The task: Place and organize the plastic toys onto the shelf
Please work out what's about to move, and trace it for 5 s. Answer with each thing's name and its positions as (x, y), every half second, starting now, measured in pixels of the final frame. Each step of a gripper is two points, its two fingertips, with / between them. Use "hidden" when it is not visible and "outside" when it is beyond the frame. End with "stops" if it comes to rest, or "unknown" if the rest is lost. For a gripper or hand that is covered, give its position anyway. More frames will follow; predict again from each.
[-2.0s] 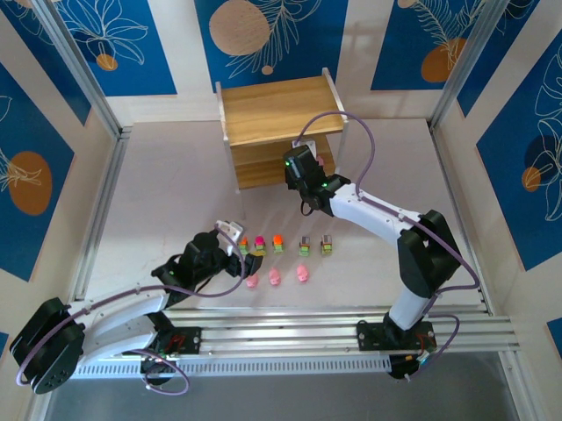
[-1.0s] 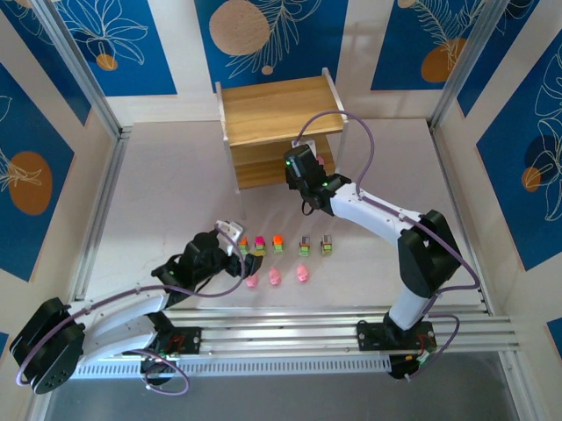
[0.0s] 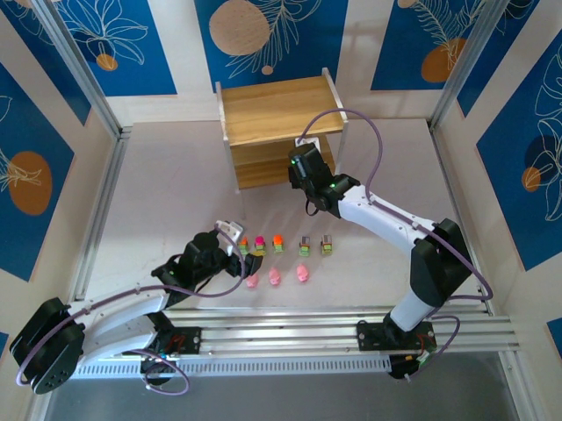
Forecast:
robot's right gripper: (300, 165)/(308, 164) (299, 166)/(308, 164) (297, 166)/(309, 164) (295, 166)/(309, 164) (292, 166)/(309, 163) (295, 171)/(312, 168) (295, 191)/(313, 188) (291, 223)/(308, 218) (296, 254)/(313, 248) (305, 269)/(321, 263) (301, 272)/(319, 265)

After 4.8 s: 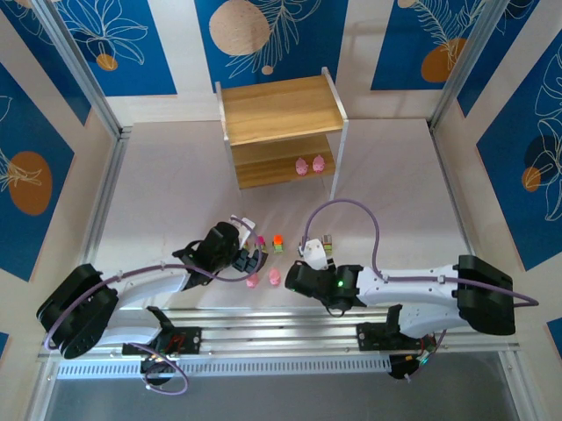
robot's left gripper: (237, 236)/(262, 252) (237, 236)/(262, 252) (237, 236)/(262, 252) (237, 236)/(262, 252) (237, 236)/(262, 252) (237, 236)/(262, 252) (237, 236)/(262, 252) (237, 236)/(262, 252) (240, 233)/(265, 249) (234, 230)/(260, 246) (227, 226)/(255, 241)
robot's right gripper: (303, 271)/(321, 264) (300, 272)/(318, 266) (297, 274)/(314, 268) (297, 274)/(314, 268) (297, 274)/(312, 270) (298, 275)/(311, 272) (302, 274)/(311, 272) (301, 263)/(309, 261) (299, 238)/(306, 235) (292, 203)/(300, 201) (282, 182)/(290, 180)

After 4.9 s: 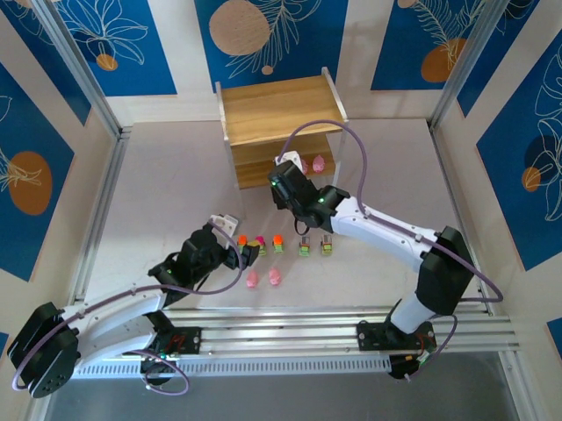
robot's right gripper: (283, 185)/(291, 183) (281, 174)/(290, 173) (282, 172)/(290, 171) (281, 169)/(290, 167) (281, 169)/(291, 167) (281, 169)/(292, 167) (280, 170)/(293, 167) (281, 168)/(297, 165) (288, 174)/(303, 171) (300, 206)/(323, 201) (308, 237)/(335, 228)

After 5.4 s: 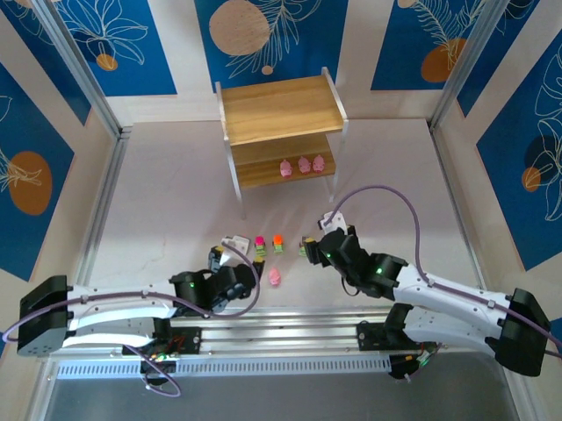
pink toy pig: hidden hidden (252, 279) (252, 279) (252, 279) hidden hidden hidden (254, 250) (256, 220) hidden
robot's left gripper: (229, 249)/(257, 258) (230, 268)/(258, 271) (235, 275)/(260, 278) (237, 278)/(258, 280) (240, 280)/(259, 282) (243, 280)/(254, 281) (247, 278)/(254, 279) (252, 273)/(257, 274) (249, 254)/(255, 255) (250, 225)/(255, 226) (261, 194)/(266, 194)
robot's right gripper: (312, 239)/(338, 229) (311, 241)/(336, 231) (311, 241)/(335, 231) (312, 240)/(333, 232) (312, 240)/(333, 232) (313, 240)/(332, 232) (313, 240)/(332, 232) (315, 239)/(334, 231) (318, 236)/(338, 230) (320, 235)/(340, 230) (324, 234)/(343, 229)

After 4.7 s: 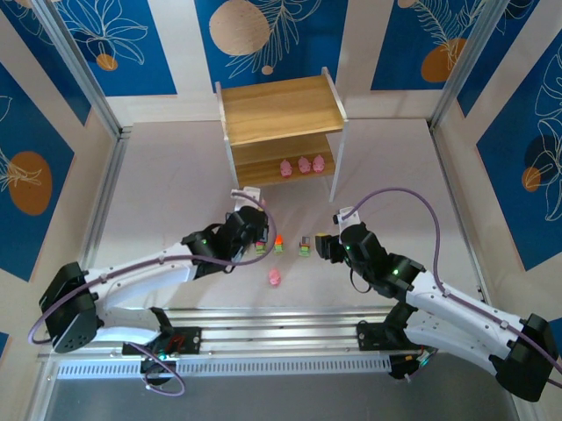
pink toy pig: (261, 205) hidden hidden hidden hidden hidden hidden hidden (273, 166) stops
robot's left gripper: (256, 210)/(261, 211) (264, 185)/(270, 186) (268, 173)/(274, 173) (269, 172)/(275, 172) (269, 171)/(276, 171) (267, 170)/(277, 170) (266, 170)/(280, 171) (264, 171)/(282, 173) (261, 179)/(281, 181) (253, 192)/(274, 195) (255, 219)/(276, 224)

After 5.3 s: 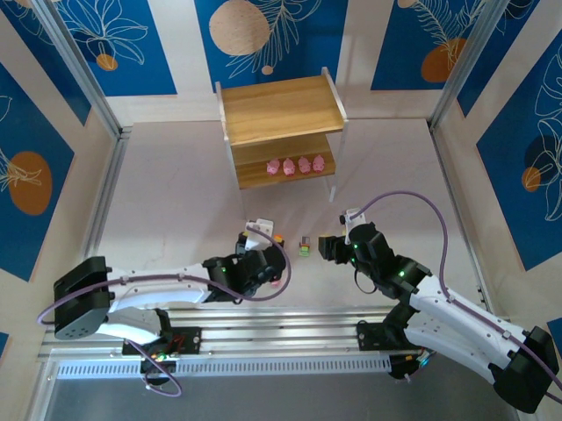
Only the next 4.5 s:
robot's left gripper: (255, 234)/(275, 238) (263, 262)/(283, 266) (265, 276)/(284, 278) (264, 279)/(283, 280) (267, 281)/(283, 282) (271, 279)/(282, 279) (273, 277)/(281, 278) (272, 271)/(279, 271) (264, 251)/(270, 251) (252, 226)/(259, 227)

